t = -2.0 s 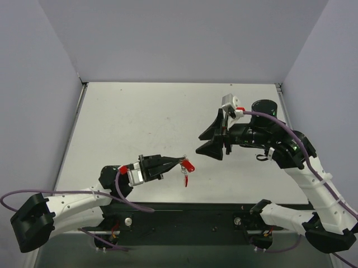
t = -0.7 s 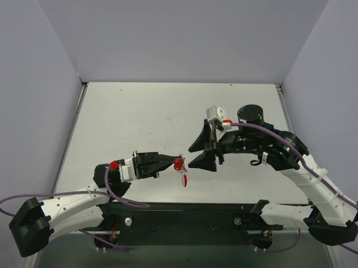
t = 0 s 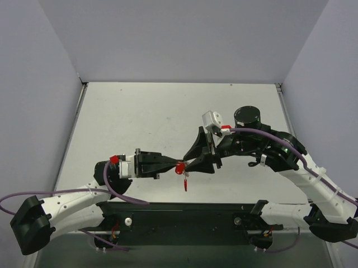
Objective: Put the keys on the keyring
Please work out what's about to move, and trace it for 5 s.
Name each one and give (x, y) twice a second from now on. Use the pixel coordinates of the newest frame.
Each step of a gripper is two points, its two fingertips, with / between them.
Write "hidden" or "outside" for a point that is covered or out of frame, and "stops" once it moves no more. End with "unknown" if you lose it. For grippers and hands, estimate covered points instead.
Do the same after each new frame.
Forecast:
robot's right gripper: (185, 168)/(184, 158) (185, 165)/(184, 160) (188, 169)/(186, 160) (187, 169)/(185, 160) (185, 166)/(184, 158) (185, 164)/(184, 159) (185, 161)/(184, 158) (184, 163)/(184, 153) (184, 162)/(184, 152) (184, 162)/(185, 146) (184, 160)/(184, 146)

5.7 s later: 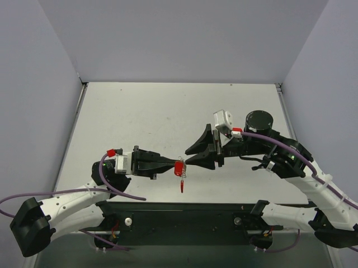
metal keyring holder with red handle: (182, 178) (184, 178) (185, 178) (185, 176) (183, 176) (182, 177) (181, 178) (182, 179) (181, 179) (180, 177) (174, 178)
robot's left gripper: (181, 162)/(181, 162) (182, 161)/(182, 161) (182, 160)/(182, 160) (183, 159)/(183, 159) (183, 161)/(183, 161) (168, 145)/(172, 167) (152, 116)/(163, 138) (182, 145)/(183, 162) (183, 165)/(183, 165) (183, 163)/(183, 163) (180, 164)/(180, 164)
robot's right gripper: (185, 161)/(185, 152) (184, 163)/(184, 157) (185, 165)/(184, 158) (185, 165)/(185, 159) (185, 163)/(185, 160) (184, 163)/(184, 160) (182, 164)/(182, 162) (186, 166)/(186, 164) (188, 169)/(187, 166) (187, 168)/(187, 165) (187, 165)/(187, 163)

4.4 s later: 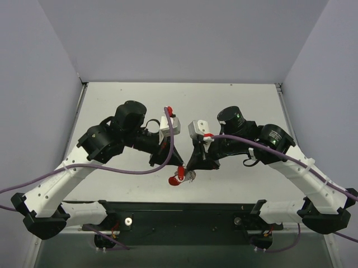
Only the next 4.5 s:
metal keyring holder with red handle: (181, 177) (175, 178) (173, 176) (175, 175) (172, 174) (178, 176) (180, 174) (186, 173) (185, 168) (181, 173)
key with red tag: (181, 173) (174, 170) (173, 168) (172, 166) (172, 164) (172, 162) hidden hidden hidden hidden
robot's left gripper: (183, 163)/(183, 163) (180, 164)/(180, 164) (179, 162)/(179, 162) (179, 160)/(179, 160) (179, 158)/(179, 158) (178, 156)/(178, 156) (174, 155)/(174, 155) (175, 156)/(176, 161) (161, 138)/(171, 153) (154, 131)/(169, 140)
robot's right gripper: (187, 169)/(187, 166) (187, 165)/(187, 163) (185, 169)/(185, 157) (178, 167)/(178, 157) (179, 167)/(179, 155) (179, 164)/(179, 160) (180, 161)/(180, 158) (182, 160)/(182, 157) (183, 154)/(184, 152) (180, 155)/(182, 154)

